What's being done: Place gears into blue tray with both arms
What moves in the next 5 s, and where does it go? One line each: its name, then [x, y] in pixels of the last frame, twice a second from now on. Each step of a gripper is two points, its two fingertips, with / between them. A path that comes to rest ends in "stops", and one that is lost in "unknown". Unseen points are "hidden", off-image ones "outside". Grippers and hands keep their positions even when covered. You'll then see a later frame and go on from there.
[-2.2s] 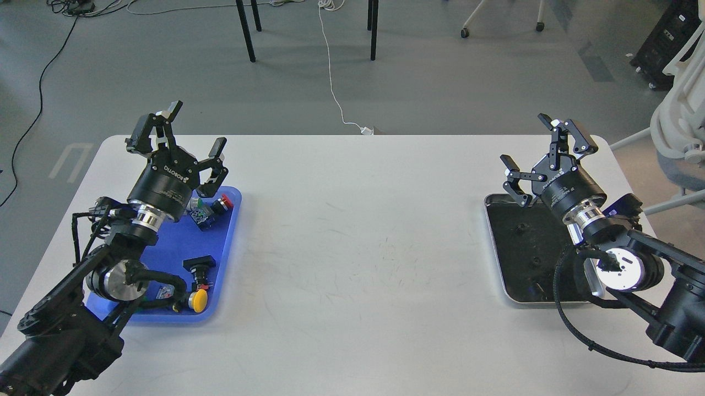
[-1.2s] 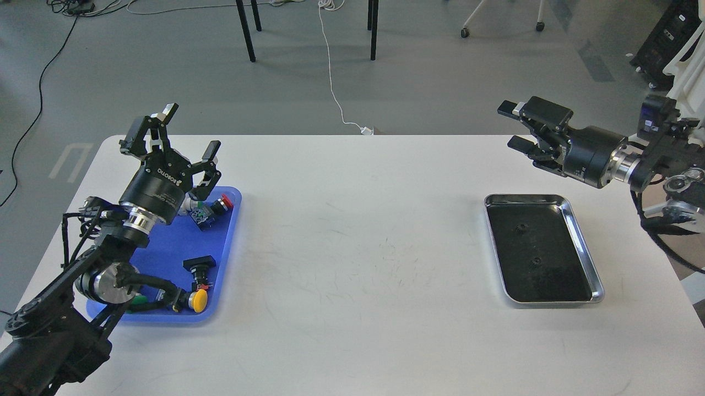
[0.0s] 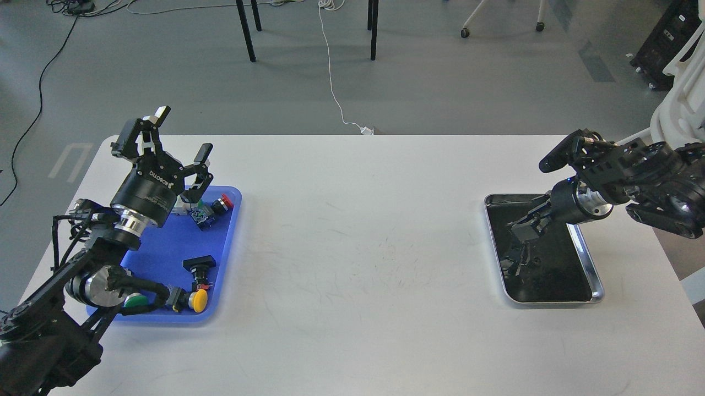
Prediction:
small black gear: hidden [523, 228] [523, 228] [521, 228] [518, 229] [520, 225] [481, 197] [398, 206] [376, 233] [372, 260] [371, 260]
robot's left gripper: [165, 110]/[206, 143] [161, 110]/[202, 144] [161, 113]/[201, 147] [159, 114]/[200, 147] [159, 114]/[200, 147] [159, 112]/[199, 145] [158, 110]/[199, 143] [146, 107]/[188, 140] [144, 109]/[187, 143] [139, 114]/[181, 148] [138, 115]/[180, 148]
robot's right gripper: [511, 228]/[531, 208] [518, 236]/[535, 220] [522, 233]/[537, 219] [513, 232]/[528, 219] [514, 232]/[521, 225] [517, 230]/[522, 225] [486, 180]/[492, 175] [373, 210]/[377, 204] [365, 241]/[370, 235] [367, 268]/[373, 260] [362, 267]/[377, 247]

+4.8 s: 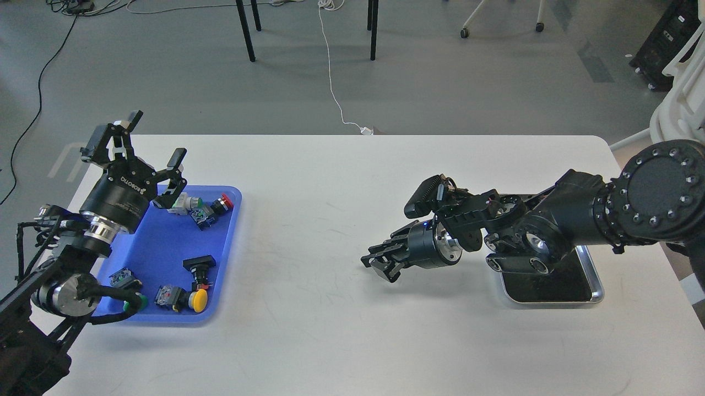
small black gear: [371, 260] hidden [372, 257] [372, 257] [372, 257] [372, 257] [372, 257] [364, 253] [271, 201] [216, 215] [166, 237]
robot's left gripper: [138, 115]/[180, 148] [137, 113]/[180, 147] [155, 105]/[191, 142] [307, 161]/[300, 180] [377, 262]/[357, 228] [386, 271]/[371, 242] [382, 263]/[378, 254] [374, 257]/[372, 253] [271, 196]/[268, 192] [153, 233]/[148, 230] [162, 241]/[149, 231]
robot's right gripper: [365, 265]/[374, 253] [348, 257]/[374, 232] [328, 159]/[353, 173] [498, 108]/[475, 148] [528, 136]/[500, 174] [529, 137]/[501, 175] [530, 140]/[502, 179] [531, 139]/[502, 177] [527, 139]/[499, 177] stops

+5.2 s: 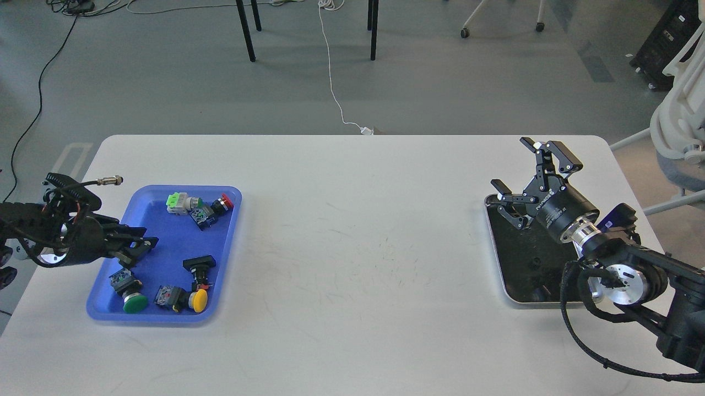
small black gear: [536, 261] [536, 261] [536, 261] [536, 261] [536, 261] hidden hidden [528, 261] [479, 239] [408, 228] [369, 270]
robot's left gripper: [160, 247]/[135, 229] [193, 156]/[163, 148] [248, 93]/[261, 130] [212, 98]/[241, 135] [204, 102]/[233, 138] [204, 102]/[233, 138] [205, 103]/[235, 139] [204, 103]/[234, 139] [199, 99]/[230, 136] [180, 98]/[214, 134] [173, 104]/[207, 140]
robot's right gripper: [523, 140]/[495, 178] [525, 137]/[497, 176] [519, 127]/[507, 168] [533, 221]/[565, 208] [537, 264]/[563, 243] [528, 268]/[548, 251] [529, 269]/[545, 256] [531, 265]/[537, 259] [497, 220]/[504, 214] [379, 238]/[386, 232] [369, 276]/[375, 269]

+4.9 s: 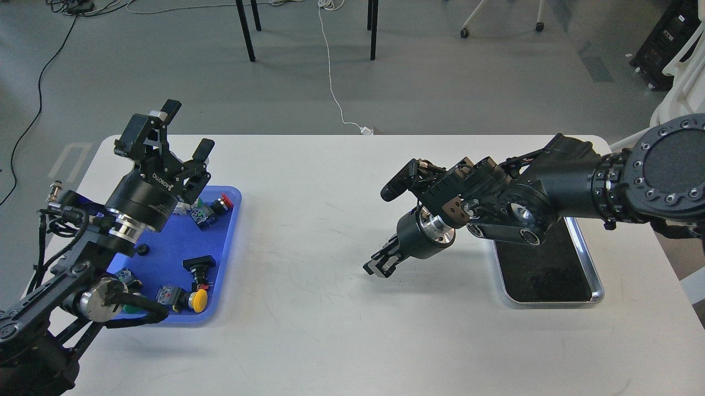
small black gear: [370, 268] [367, 272] [367, 269] [368, 268] [368, 268] [368, 268] [368, 268] [368, 268] [368, 268] [367, 268] [349, 256]
robot's left gripper: [174, 104]/[208, 140] [172, 105]/[206, 141] [173, 106]/[207, 142] [180, 109]/[215, 144] [188, 109]/[221, 144] [288, 147]/[281, 161] [346, 262]/[329, 224] [363, 282]/[351, 247] [376, 282]/[365, 255] [376, 278]/[370, 262] [363, 259]/[360, 253]
robot's right gripper: [369, 274]/[375, 267] [361, 284]/[381, 262] [346, 206]/[377, 201] [451, 95]/[449, 134] [520, 97]/[492, 137] [527, 134]/[495, 170] [535, 144]/[502, 180] [539, 145]/[506, 181] stops

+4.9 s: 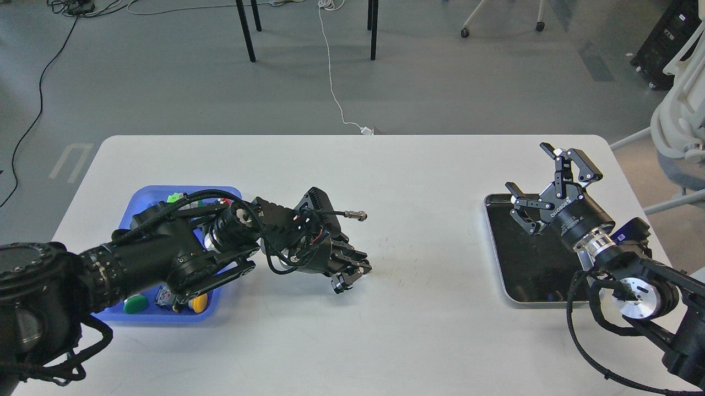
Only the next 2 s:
small black gear: [362, 264] [234, 190] [210, 215] [186, 240] [173, 254]
robot's left gripper: [367, 264]/[365, 258] [244, 192]/[240, 187] [178, 238]/[170, 232] [192, 236]/[164, 218] [190, 116]/[196, 150]

